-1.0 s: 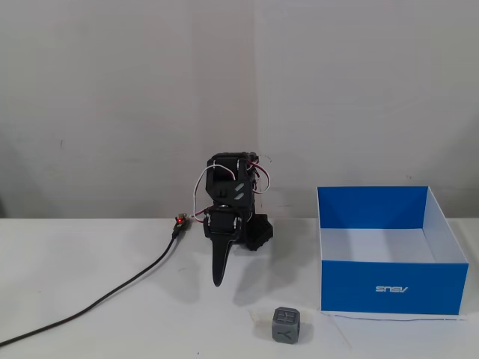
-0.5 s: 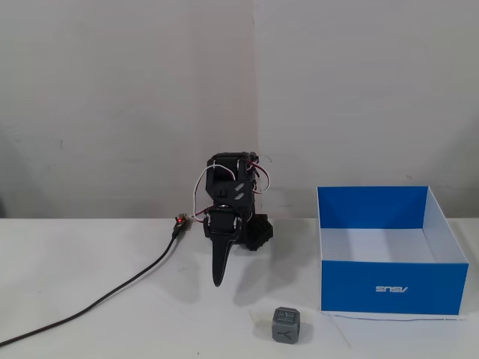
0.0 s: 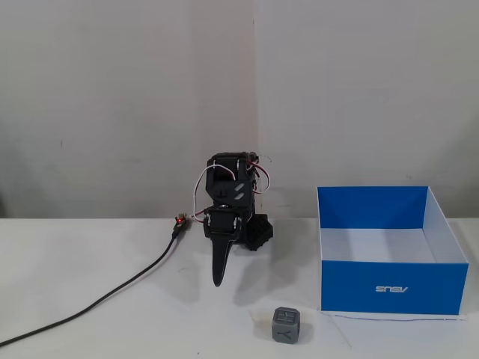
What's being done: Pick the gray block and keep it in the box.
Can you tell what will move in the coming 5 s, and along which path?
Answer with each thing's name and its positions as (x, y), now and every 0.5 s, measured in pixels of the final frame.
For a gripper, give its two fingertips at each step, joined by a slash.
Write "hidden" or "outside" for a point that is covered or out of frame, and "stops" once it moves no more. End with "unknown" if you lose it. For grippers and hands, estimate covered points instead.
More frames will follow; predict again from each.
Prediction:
gray block: (286, 325) (286, 325) (286, 325) (286, 325) (286, 325) (286, 325) (286, 325) (286, 325) (286, 325) (286, 324) (288, 315)
gripper: (220, 286)/(220, 286) (220, 286)/(220, 286) (222, 286)/(222, 286) (226, 283)/(226, 283) (233, 265)/(233, 265) (245, 269)/(245, 269) (265, 281)/(265, 281) (282, 296)/(277, 310) (289, 316)/(285, 338) (294, 323)/(291, 342) (295, 326)/(293, 337)

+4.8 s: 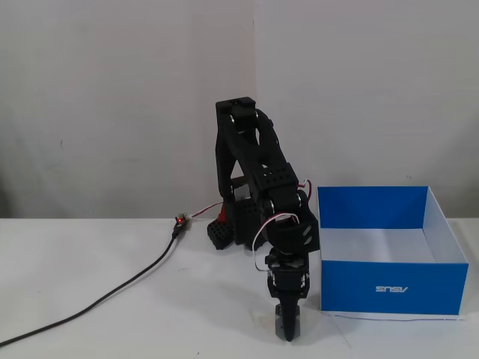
gray block: (287, 321) (290, 307) (323, 251) (359, 212) (388, 249) (396, 248) stops
gripper: (295, 326)/(293, 338) (297, 315)/(296, 325) (324, 255)/(330, 258) (363, 220)/(376, 220) (378, 212)/(401, 210) (367, 223)/(388, 222) (279, 250)/(279, 250) (212, 268)/(212, 268) (215, 270)/(215, 270) (215, 284)/(215, 284) (214, 288)/(214, 288)

